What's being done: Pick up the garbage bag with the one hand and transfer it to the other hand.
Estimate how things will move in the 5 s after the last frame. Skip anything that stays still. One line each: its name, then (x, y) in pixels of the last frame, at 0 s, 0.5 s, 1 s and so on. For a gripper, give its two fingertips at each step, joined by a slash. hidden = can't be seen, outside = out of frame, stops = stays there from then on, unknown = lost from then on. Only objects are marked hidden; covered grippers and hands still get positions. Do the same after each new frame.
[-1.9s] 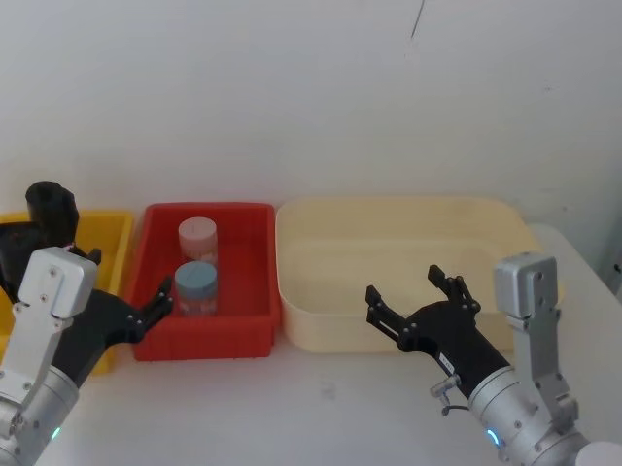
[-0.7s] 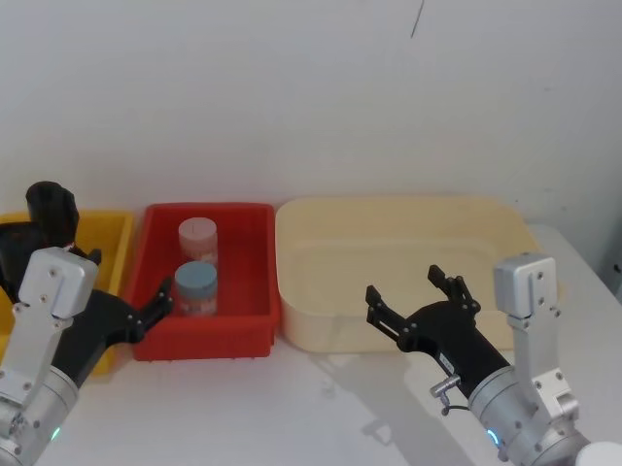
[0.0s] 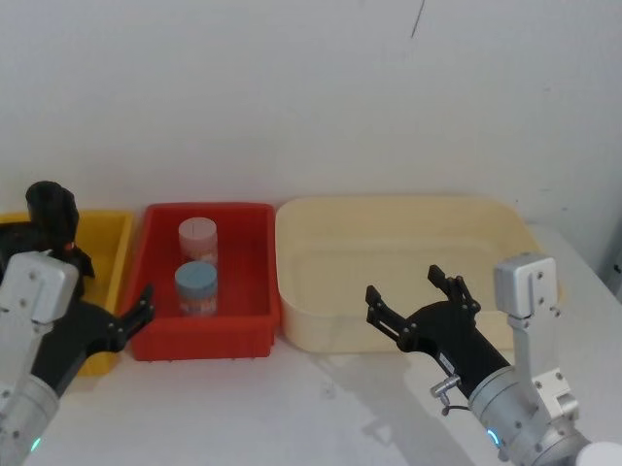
black garbage bag roll: (32, 280) (32, 280) (32, 280) (32, 280) (32, 280) (32, 280) (32, 280) (32, 280) (32, 280) (32, 230) (36, 174)
left gripper: (75, 260)/(149, 288) (12, 286)/(73, 308) (0, 276)/(32, 298) (0, 262)/(19, 285) (0, 253)/(33, 277) (1, 246)/(47, 274) (4, 243)/(58, 272) (12, 246)/(58, 271) (20, 248)/(58, 269) (21, 191)/(57, 208) (26, 128)/(60, 140)

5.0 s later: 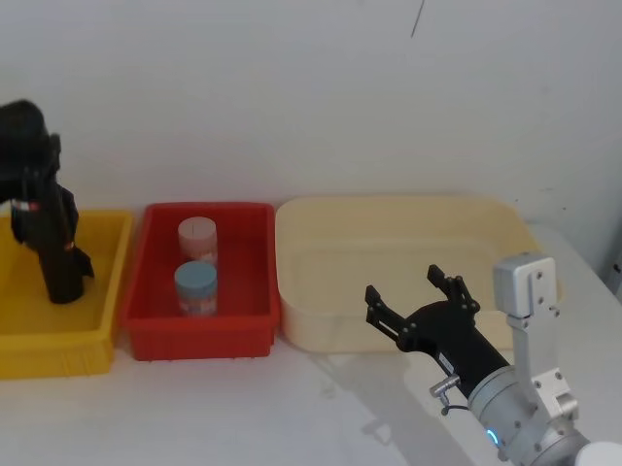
black garbage bag roll: (31, 176) (104, 152) (179, 172) (224, 176) (251, 183) (275, 193) (287, 204) (285, 209) (283, 213) (288, 214) (298, 226)
left gripper: (21, 129)/(55, 142) (93, 105)/(129, 117) (169, 124)/(204, 138) (216, 130)/(251, 144) (245, 136)/(279, 151) (269, 145)/(303, 160) (285, 153)/(319, 169) (289, 156)/(323, 172) (291, 157)/(325, 173) (289, 156)/(327, 173) (281, 153)/(330, 175)
right gripper: (370, 291)/(432, 271) (364, 289)/(426, 267) (334, 280)/(394, 252) (303, 266)/(361, 240) (286, 260)/(342, 233) (271, 254)/(327, 227) (255, 249)/(309, 224) (248, 245)/(292, 226) (245, 242)/(283, 226) (252, 237)/(286, 222) (276, 222)/(308, 208)

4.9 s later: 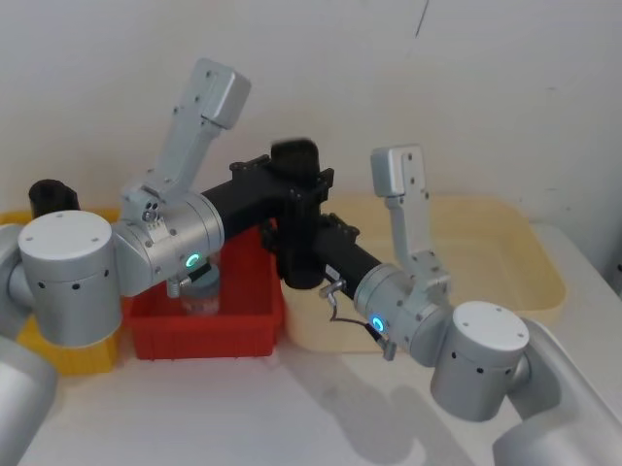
black garbage bag roll: (297, 214) (298, 275) stops
left gripper: (284, 153)/(330, 175) (269, 150)/(329, 176) (218, 126)/(283, 152) (161, 187)/(229, 205) (105, 247)/(175, 258) (84, 271)/(156, 281) (79, 278)/(151, 287) stops
right gripper: (265, 228)/(295, 214) (320, 198)/(361, 183) (388, 151)/(404, 150) (376, 155)/(397, 153) (364, 159)/(390, 155) (326, 176)/(369, 164) (271, 207)/(322, 184) (219, 232)/(271, 201) (193, 251)/(245, 216) (184, 267)/(234, 230) (176, 282)/(223, 245)

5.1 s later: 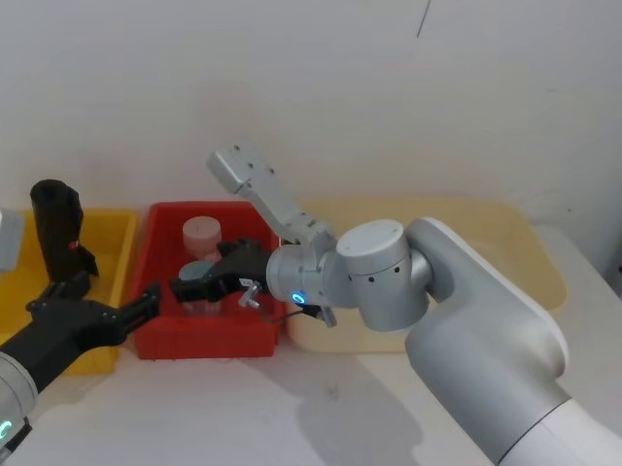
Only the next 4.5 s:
jar with blue lid: (197, 289) (197, 289) (194, 291) (218, 257) (260, 199) (303, 141) (328, 161) (341, 233) (343, 250) (342, 254)
right gripper: (174, 285)/(221, 248) (181, 289)/(228, 255) (178, 288)/(216, 262) (204, 249)/(236, 230) (252, 184)/(280, 172) (300, 120)/(324, 114) (330, 103)/(362, 99) (349, 117)/(396, 113) (322, 177)/(369, 152) (283, 248)/(328, 197)

